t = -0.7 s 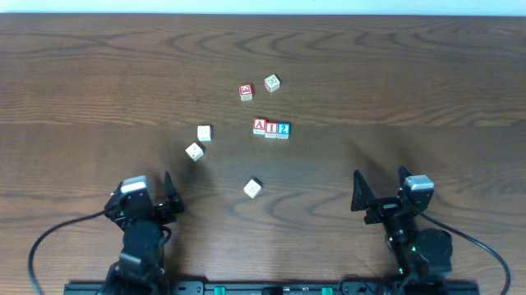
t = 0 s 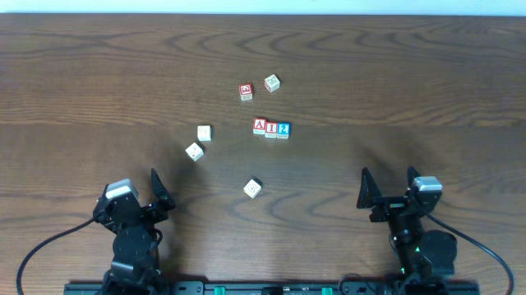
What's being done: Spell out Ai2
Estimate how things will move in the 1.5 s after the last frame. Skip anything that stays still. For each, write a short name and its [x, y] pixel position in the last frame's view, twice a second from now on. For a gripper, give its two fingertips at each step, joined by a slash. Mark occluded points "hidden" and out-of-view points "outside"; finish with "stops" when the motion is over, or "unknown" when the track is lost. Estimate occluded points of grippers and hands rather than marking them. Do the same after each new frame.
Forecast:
left gripper: [107, 184]/[153, 168] [92, 190]/[137, 169] stops
right gripper: [365, 167]/[410, 166] [374, 165]/[420, 167] stops

